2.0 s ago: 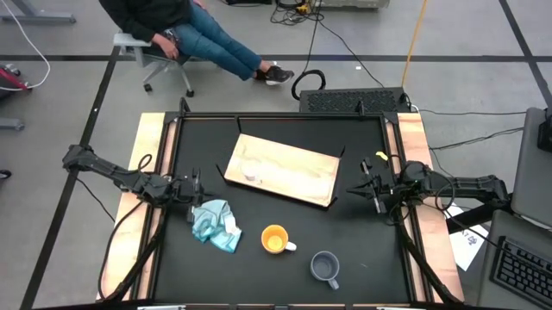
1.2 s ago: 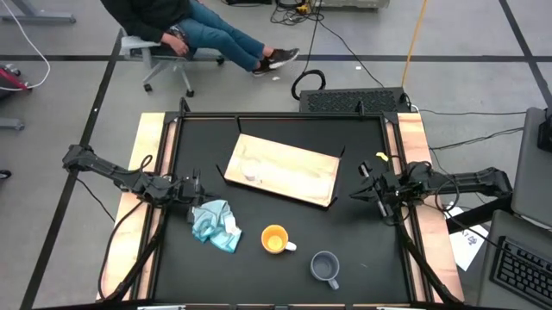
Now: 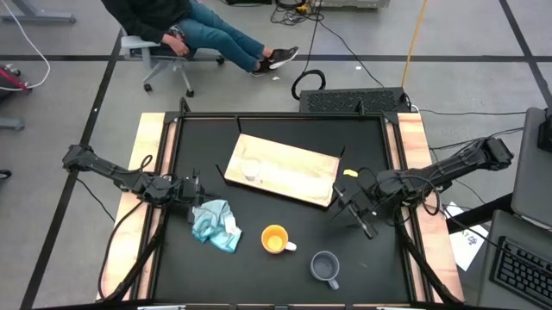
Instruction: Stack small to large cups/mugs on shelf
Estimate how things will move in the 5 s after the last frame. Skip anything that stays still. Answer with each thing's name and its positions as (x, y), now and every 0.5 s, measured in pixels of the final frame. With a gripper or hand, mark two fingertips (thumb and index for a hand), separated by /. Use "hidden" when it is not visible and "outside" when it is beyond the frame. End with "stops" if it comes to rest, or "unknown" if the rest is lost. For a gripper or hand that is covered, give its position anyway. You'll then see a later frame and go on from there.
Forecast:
right gripper: (329, 220)/(342, 229) (318, 233)/(335, 243) (312, 238)/(331, 250) (312, 243)/(328, 256) (312, 246)/(323, 261) (311, 246)/(322, 261) (311, 246)/(322, 260) (311, 247)/(323, 257) (318, 249)/(324, 255) (322, 251)/(324, 253) (324, 243)/(326, 246)

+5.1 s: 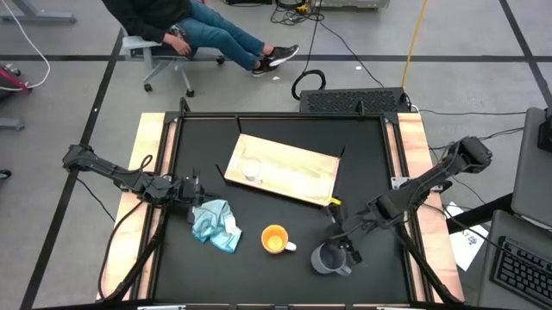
gray mug: (329, 259) (336, 249) (338, 240) (336, 238) (322, 221) (309, 198) (298, 181) (293, 173) (291, 171) stops
right gripper: (324, 242)/(327, 245) (334, 231)/(336, 233) (338, 222)/(340, 224) (338, 218)/(340, 221) (323, 201)/(324, 204) (305, 181)/(307, 183) (297, 166)/(298, 168) (293, 159)/(295, 162) (292, 156)/(293, 160) (290, 157)/(291, 160) (288, 160)/(290, 164)

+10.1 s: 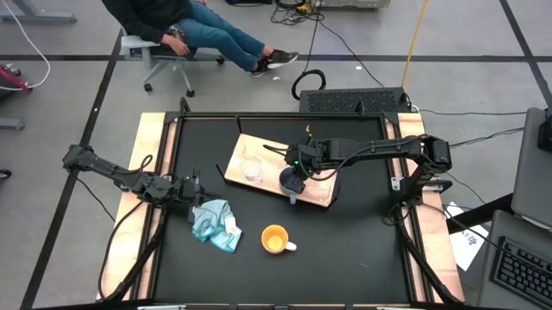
left gripper: (215, 195)/(215, 196) (215, 195)/(215, 196) (215, 195)/(215, 196) (215, 195)/(215, 197) (217, 197)/(217, 199) (220, 200)/(220, 202) (222, 202)/(222, 205) (222, 202)/(222, 204) (222, 201)/(222, 204) (222, 201)/(222, 203) (229, 200)/(228, 204)
right gripper: (291, 167)/(292, 171) (288, 164)/(291, 173) (287, 162)/(291, 174) (289, 161)/(292, 173) (296, 173)/(298, 183) (304, 194)/(305, 200) (312, 214)/(313, 217) (329, 209)/(329, 212) (335, 199)/(335, 202) stops
hand on the left: (184, 44)/(188, 53) (186, 41)/(190, 50) (188, 40)/(193, 49) (181, 37)/(183, 46) (175, 37)/(176, 45) (174, 39)/(175, 46) (172, 40)/(174, 47) (202, 25)/(202, 33) (250, 14)/(249, 22) (327, 8)/(324, 16) outside
hand on the right: (199, 1)/(205, 4) outside outside outside outside outside outside (222, 3)/(224, 10) outside outside outside

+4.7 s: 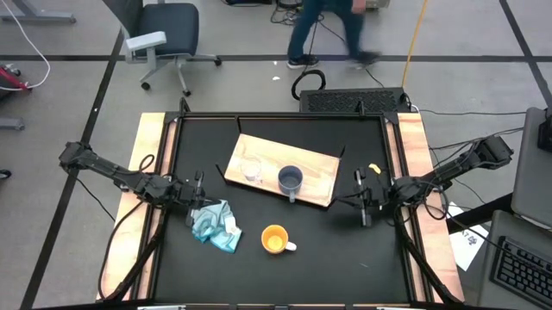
left gripper: (222, 201)/(222, 203) (234, 200)/(233, 205) (246, 198)/(244, 207) (259, 196)/(255, 208) (273, 204)/(269, 217) (276, 211)/(271, 223) (276, 217)/(271, 229) (276, 220)/(271, 232) stops

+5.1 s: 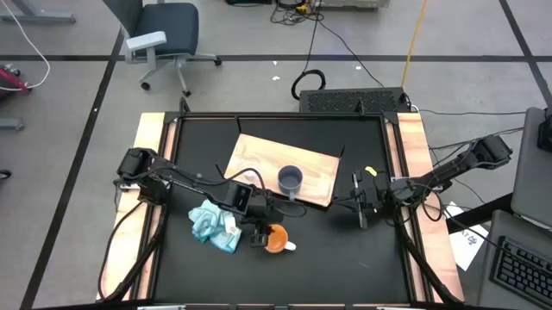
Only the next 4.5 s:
yellow mug with white handle: (276, 239) (276, 239) (276, 239) (276, 239) (275, 243) (272, 248) (266, 253) (267, 255) (278, 248) (287, 230)
left gripper: (279, 221)/(275, 232) (276, 221)/(272, 232) (271, 224)/(266, 233) (269, 227)/(268, 231) (268, 231)/(267, 234) (267, 235)/(266, 238) (265, 238)/(264, 241) (271, 240)/(270, 242) (284, 234)/(283, 236) (298, 217)/(298, 220)

